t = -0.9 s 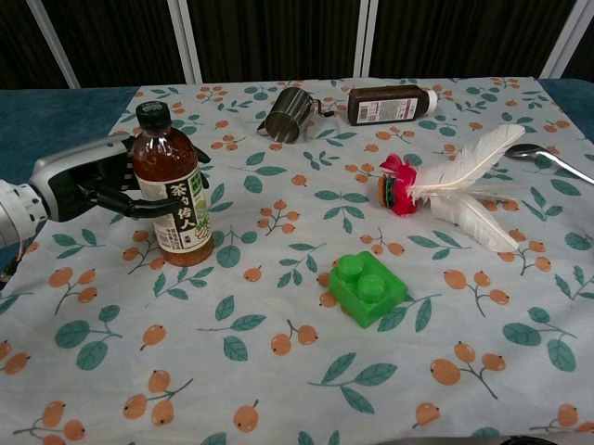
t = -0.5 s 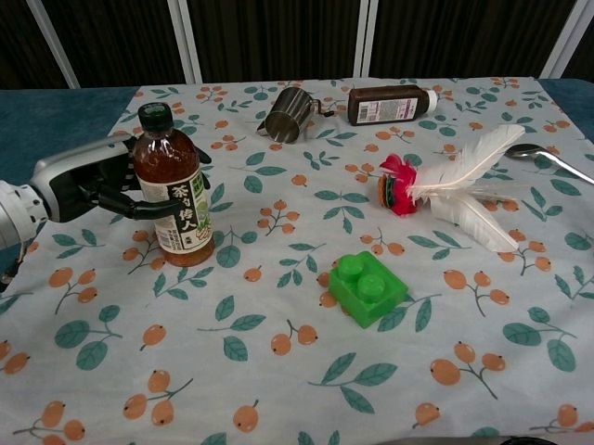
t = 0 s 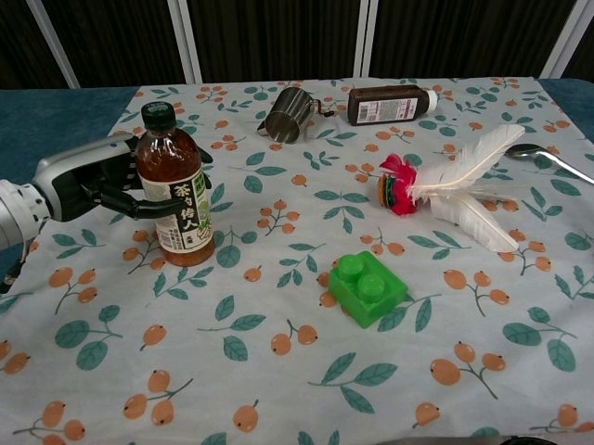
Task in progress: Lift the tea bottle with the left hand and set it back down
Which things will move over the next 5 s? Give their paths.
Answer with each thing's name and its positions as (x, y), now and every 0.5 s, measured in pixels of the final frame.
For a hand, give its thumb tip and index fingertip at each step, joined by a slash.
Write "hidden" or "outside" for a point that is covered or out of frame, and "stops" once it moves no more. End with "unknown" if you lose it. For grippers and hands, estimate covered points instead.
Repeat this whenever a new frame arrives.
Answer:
tea bottle with dark green cap: (175, 188) (175, 188) (168, 129) (163, 69) (151, 35) (159, 11) (152, 0) (134, 15) (126, 41) (138, 26) (148, 14)
left robot hand: (184, 204)/(213, 161) (185, 203)/(213, 160) (178, 142)/(206, 97) (175, 79)/(195, 31) (167, 65)/(173, 2) outside outside (144, 43)/(154, 0) (142, 68)/(150, 9) outside outside

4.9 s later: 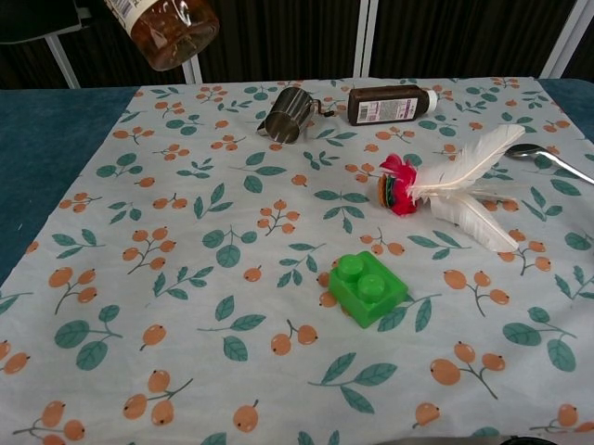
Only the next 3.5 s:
tea bottle with dark green cap: (147, 0) (155, 71) (186, 150) (197, 190) (184, 193) (177, 195) stops
left robot hand: outside (158, 64)/(193, 42) (198, 163)/(224, 131) (208, 210)/(233, 170) (179, 232)/(213, 156) (136, 235)/(179, 136) (97, 219)/(147, 118) outside

